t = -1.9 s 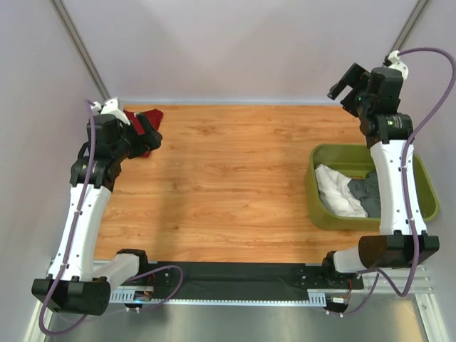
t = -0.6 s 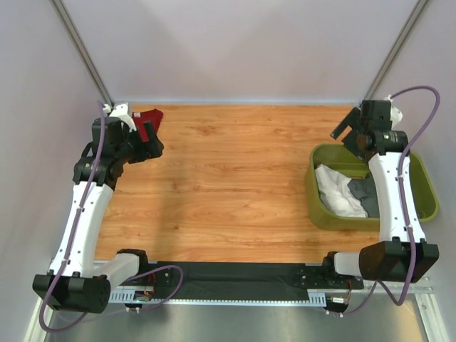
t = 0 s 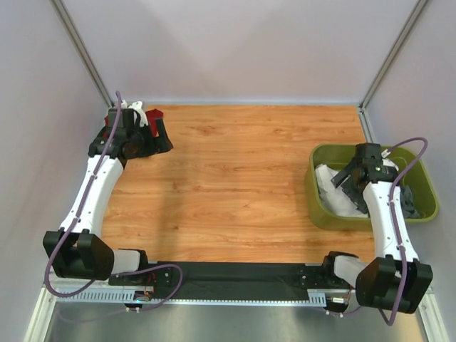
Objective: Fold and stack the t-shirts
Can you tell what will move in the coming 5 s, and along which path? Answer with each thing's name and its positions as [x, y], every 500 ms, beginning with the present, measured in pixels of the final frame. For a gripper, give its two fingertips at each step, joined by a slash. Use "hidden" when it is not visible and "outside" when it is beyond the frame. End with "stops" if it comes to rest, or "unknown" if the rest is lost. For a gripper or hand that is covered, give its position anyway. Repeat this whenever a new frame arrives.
dark grey t-shirt: [382, 197] [382, 197] [378, 182] [374, 167] [289, 132] [235, 194] [229, 203] [229, 202] [229, 202] [226, 200] [212, 195]
robot's left gripper: [150, 151]/[172, 146] [155, 150]/[176, 145] [157, 141]/[177, 136] [163, 136]/[182, 131] [162, 129]/[181, 127] [154, 149]/[175, 146] [166, 186]/[185, 179] [199, 208]/[212, 207] [213, 209]/[215, 210] [204, 175]/[204, 175] [160, 148]/[160, 148]
robot's right gripper: [338, 187]/[358, 207] [354, 179]/[369, 196] [362, 185]/[362, 185] [384, 127]/[385, 127] [274, 76]/[274, 76] [213, 166]/[214, 166] [222, 184]/[243, 176] [260, 189]/[284, 189] [266, 196]/[290, 197] [262, 193]/[284, 193] [259, 184]/[280, 183]

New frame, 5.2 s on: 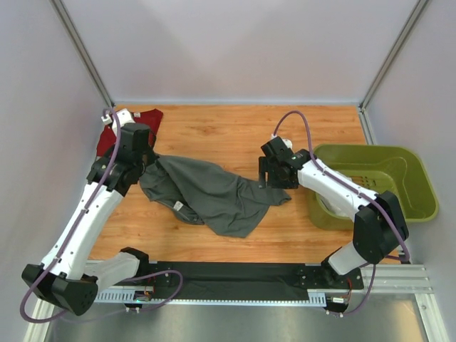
dark grey t-shirt: [208, 194] [200, 196] [197, 196] [191, 186] [197, 108] [196, 125] [204, 187] [202, 182] [202, 178] stops
robot's left gripper: [148, 152]/[148, 152] [129, 162]/[129, 162] [131, 163]/[131, 163] [116, 143]/[116, 143] [72, 82]/[72, 82] [73, 85]/[73, 85] [127, 176]/[127, 176] [138, 172]/[138, 172] [142, 159]/[142, 159] [139, 161]/[139, 161] [137, 165]/[137, 165]
robot's right gripper: [263, 187]/[284, 187] [264, 197]/[282, 199] [266, 196]/[269, 196] [275, 165]/[275, 165] [320, 69]/[320, 69] [310, 88]/[311, 88] [284, 175]/[284, 175] [275, 148]/[275, 148] [260, 148]/[280, 150] [234, 192]/[252, 189] [233, 186]/[248, 185]

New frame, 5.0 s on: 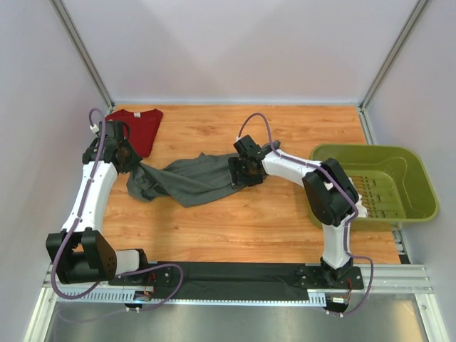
dark grey t-shirt: [202, 177] [200, 174] [184, 151] [196, 187] [196, 182] [196, 182] [196, 182] [196, 182] [196, 181] [201, 175] [216, 157]
robot's left gripper: [137, 165]/[137, 165] [132, 163]/[132, 163] [74, 139]/[74, 139] [128, 156]/[128, 156] [134, 147]/[134, 147] [136, 151]/[136, 151] [135, 150]/[135, 150] [135, 150]/[135, 150] [135, 150]/[135, 150] [133, 146]/[133, 146] [126, 128]/[126, 128]
robot's right gripper: [233, 186]/[248, 185] [250, 171]/[250, 171] [265, 123]/[266, 123] [259, 178]/[259, 178] [255, 162]/[271, 161] [248, 185]/[265, 188] [243, 186]/[256, 190] [244, 190]/[254, 193] [246, 192]/[247, 193] [249, 164]/[249, 164] [289, 104]/[289, 105]

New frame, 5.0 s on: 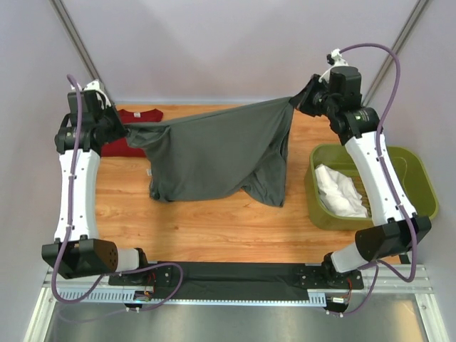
dark grey t-shirt: [217, 155] [217, 180] [217, 181] [217, 182] [217, 182] [217, 182] [218, 180] [216, 183] [210, 192] stops
robot's left gripper: [127, 130]/[127, 130] [145, 188]/[145, 188] [152, 204]/[152, 204] [149, 205]/[164, 195] [167, 217]/[173, 209] [170, 206]/[174, 198] [170, 200]/[170, 200] [161, 190]/[161, 190] [164, 221]/[164, 221] [176, 226]/[180, 222] [177, 223]/[181, 218]
robot's right gripper: [292, 101]/[292, 101] [282, 145]/[282, 145] [267, 148]/[267, 149] [265, 145]/[265, 145] [266, 146]/[266, 146] [266, 147]/[266, 147] [266, 149]/[266, 149] [267, 148]/[267, 148] [268, 155]/[268, 155] stops

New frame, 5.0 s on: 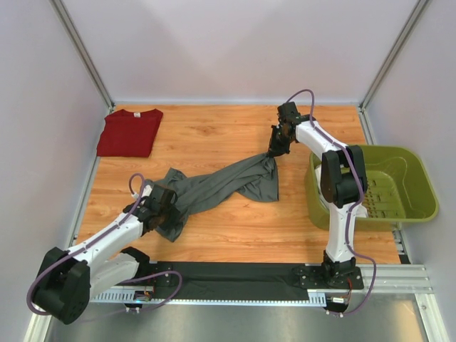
dark grey t-shirt: [210, 192] [210, 192] [210, 192] [210, 188] [200, 148] [210, 120] [213, 152] [215, 182] [212, 192] stops
robot's left gripper: [178, 222]/[183, 217] [183, 221]/[187, 217] [189, 218]/[189, 218] [174, 178]/[174, 178] [123, 114]/[123, 114] [120, 89]/[120, 89] [172, 161]/[172, 161] [221, 220]/[221, 220] [211, 217]/[230, 225] [184, 219]/[193, 214] [169, 200]/[176, 196]
robot's right gripper: [268, 156]/[269, 156] [269, 156]/[269, 156] [269, 156]/[269, 156] [269, 155]/[269, 155] [278, 97]/[278, 97] [301, 76]/[301, 76] [280, 143]/[280, 143] [273, 149]/[273, 149] [275, 153]/[275, 153] [275, 154]/[275, 154] [276, 161]/[276, 161]

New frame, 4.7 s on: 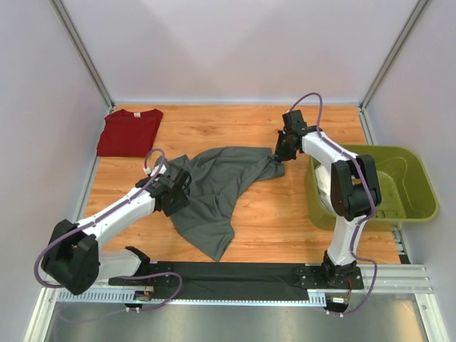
dark grey t-shirt: [212, 192] [212, 192] [205, 175] [205, 175] [205, 175] [205, 174] [205, 174] [202, 155] [197, 110] [204, 105] [210, 135]
robot's left gripper: [176, 210]/[185, 205] [169, 196]/[176, 192] [164, 169]/[170, 165] [153, 188]/[169, 175] [158, 204]/[171, 192] [155, 204]/[167, 193] [161, 197]/[164, 195] [148, 170]/[148, 170] [86, 77]/[86, 77] [69, 60]/[69, 60] [62, 106]/[62, 106]
robot's right gripper: [276, 159]/[276, 159] [276, 161]/[276, 161] [275, 154]/[275, 154] [275, 154]/[275, 154] [275, 154]/[276, 154] [276, 155]/[276, 155] [277, 156]/[277, 156] [281, 142]/[281, 142] [309, 54]/[310, 54] [339, 40]/[339, 40] [353, 74]/[353, 74]

